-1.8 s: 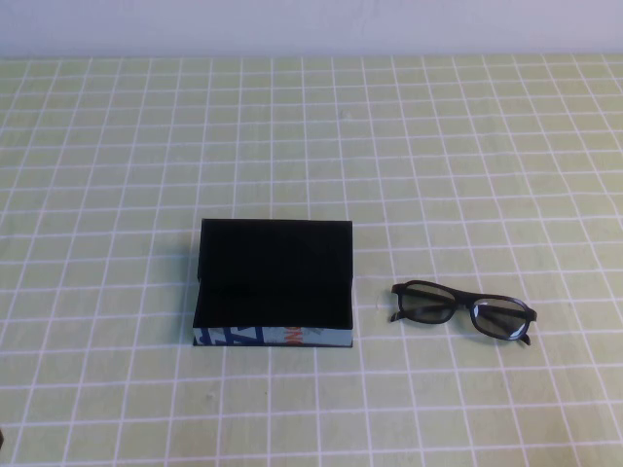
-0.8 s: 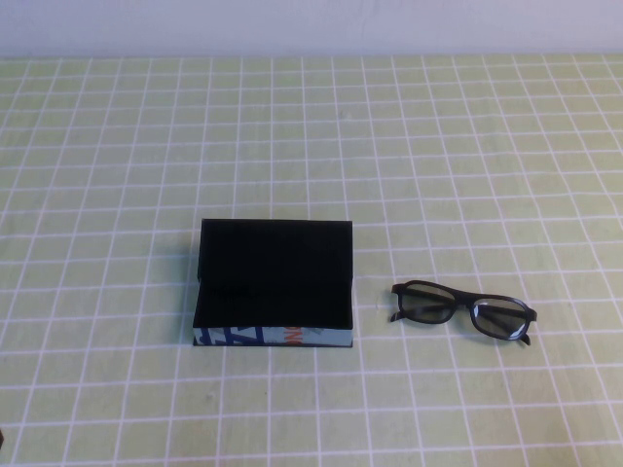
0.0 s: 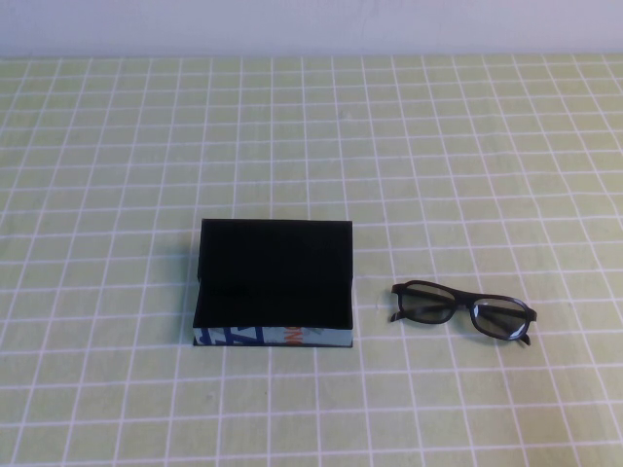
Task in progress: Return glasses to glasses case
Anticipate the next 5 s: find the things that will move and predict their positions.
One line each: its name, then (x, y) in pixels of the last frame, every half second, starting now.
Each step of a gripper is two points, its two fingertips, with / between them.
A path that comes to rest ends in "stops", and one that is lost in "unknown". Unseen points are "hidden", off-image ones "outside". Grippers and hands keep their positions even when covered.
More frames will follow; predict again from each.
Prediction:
robot's right gripper: outside outside outside outside outside (492, 249)/(492, 248) (469, 288)/(479, 277) (460, 306)/(469, 296) (441, 265)/(450, 255) (449, 273)/(461, 260) (446, 302)/(457, 290)

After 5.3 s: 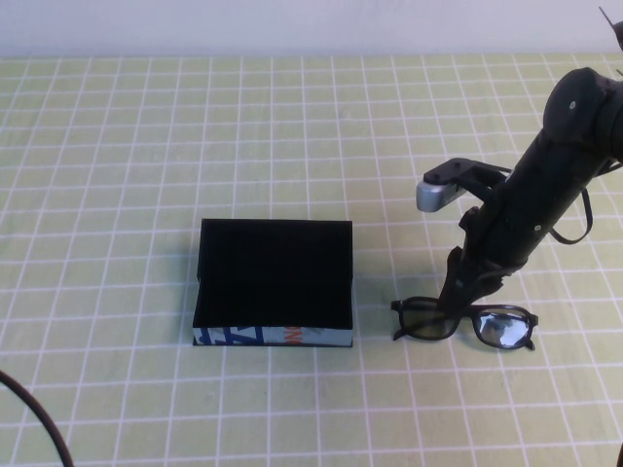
black-framed glasses: (464, 322) (464, 324) (464, 326) (456, 280) (332, 217) (267, 247) (275, 291) (275, 297) (275, 303) stops
robot's left gripper: outside outside outside outside outside outside outside outside (23, 387)/(23, 387) (157, 373)/(157, 373) (224, 353)/(224, 353)
robot's right gripper: (445, 311)/(455, 302) (446, 311)/(455, 303) (446, 321)/(454, 314) (441, 273)/(442, 272) (328, 168)/(329, 167) (249, 254)/(250, 252) (260, 287)/(260, 285) (260, 292)/(262, 283) (277, 179)/(277, 179) (330, 131)/(330, 131) (333, 183)/(333, 183)

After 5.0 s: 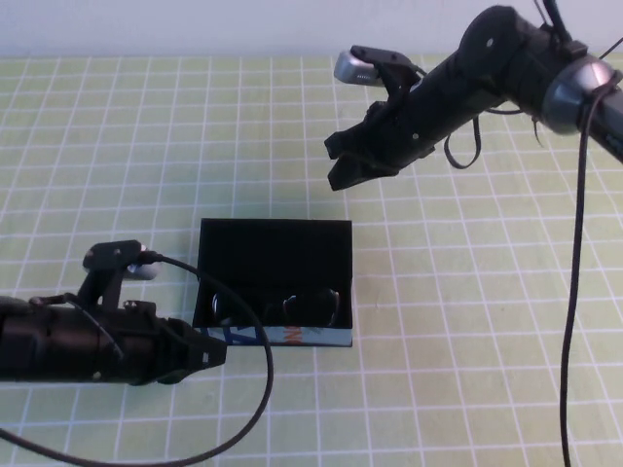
black glasses case with printed side: (274, 283) (274, 283) (276, 283) (274, 294) (272, 304) (271, 312) stops
robot's left gripper: (224, 353)/(224, 353) (216, 347)/(216, 347) (211, 335)/(211, 335) (210, 335)/(210, 335) (215, 374)/(215, 374) (126, 366)/(126, 366) outside outside outside stops
robot's right gripper: (333, 183)/(333, 183) (326, 216)/(326, 216) (305, 227)/(305, 227) (283, 239)/(283, 239) (257, 299)/(257, 299) (270, 299)/(270, 299) (266, 191)/(266, 191) (412, 41)/(412, 41) outside outside outside

